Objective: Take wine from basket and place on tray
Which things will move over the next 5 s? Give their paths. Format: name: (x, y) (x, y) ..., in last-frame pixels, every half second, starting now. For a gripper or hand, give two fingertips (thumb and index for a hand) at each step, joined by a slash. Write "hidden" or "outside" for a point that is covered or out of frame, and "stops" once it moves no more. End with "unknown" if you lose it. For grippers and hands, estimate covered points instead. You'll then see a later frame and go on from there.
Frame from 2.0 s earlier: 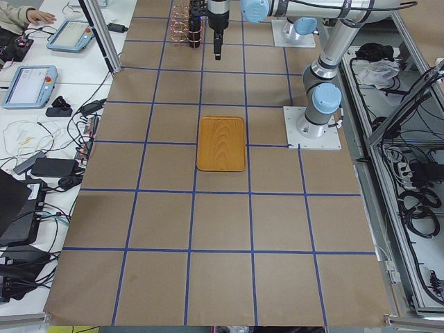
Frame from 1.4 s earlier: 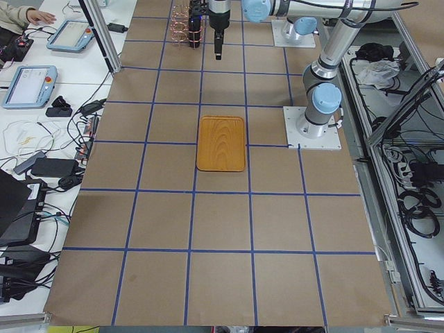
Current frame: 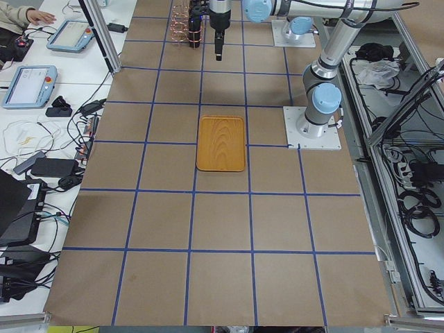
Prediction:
dark wine bottle: (196, 24) (196, 24) (195, 19) (195, 14) (196, 4) (204, 20) (212, 36) (218, 51) (214, 64) (209, 77) (208, 80)
robot's left gripper: (219, 61)/(220, 48) (219, 61)/(220, 48) (219, 61)/(220, 48) (219, 62)/(221, 49) (220, 62)/(221, 49) (219, 62)/(220, 50) (217, 64)/(218, 51) (213, 71)/(214, 57) (213, 76)/(214, 62) stops
robot's right gripper: outside (198, 2)/outside (198, 1)/outside outside outside outside (228, 6)/(229, 2) (222, 30)/(223, 26) (215, 48)/(216, 44) (214, 59)/(215, 55) (214, 62)/(215, 58)

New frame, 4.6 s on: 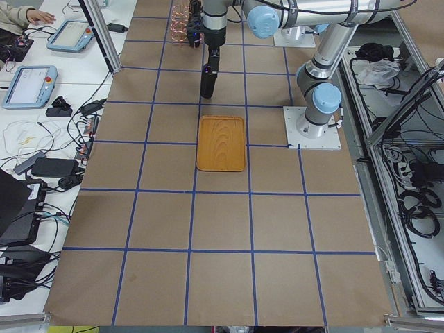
robot's left gripper: (214, 77)/(214, 63) (214, 78)/(214, 63) (214, 77)/(215, 63) (214, 77)/(214, 63) (212, 67)/(213, 53) (211, 52)/(214, 38) (213, 54)/(215, 41) (204, 61)/(208, 49) (202, 70)/(205, 57) (201, 71)/(204, 59) (203, 71)/(206, 61)
robot's right gripper: (214, 60)/(215, 56) (214, 62)/(216, 58) (212, 58)/(216, 47) (208, 27)/(211, 17) outside outside stops

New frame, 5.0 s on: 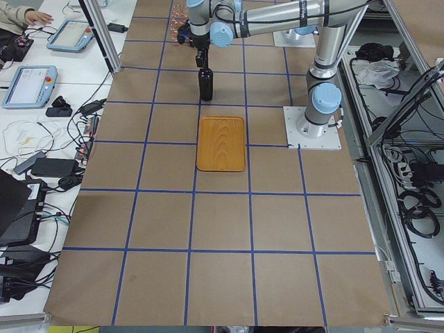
dark wine bottle: (206, 81) (204, 82) (201, 83) (200, 87) (202, 112) (209, 122) (216, 127) (218, 129) stops
person's hand: (45, 13)/(53, 17) (49, 12)/(57, 15) (54, 11)/(61, 14) (58, 10)/(65, 13) (58, 10)/(65, 13) (57, 10)/(64, 13) (55, 11)/(62, 13) (51, 11)/(57, 14) stops
robot's left gripper: (203, 71)/(206, 61) (206, 70)/(207, 65) (206, 68)/(207, 63) (198, 72)/(200, 68) (200, 102)/(202, 96) (211, 113)/(213, 108) (216, 117)/(217, 111) (216, 118)/(218, 112) (215, 120)/(218, 109) (217, 109)/(221, 93) (215, 76)/(216, 61)

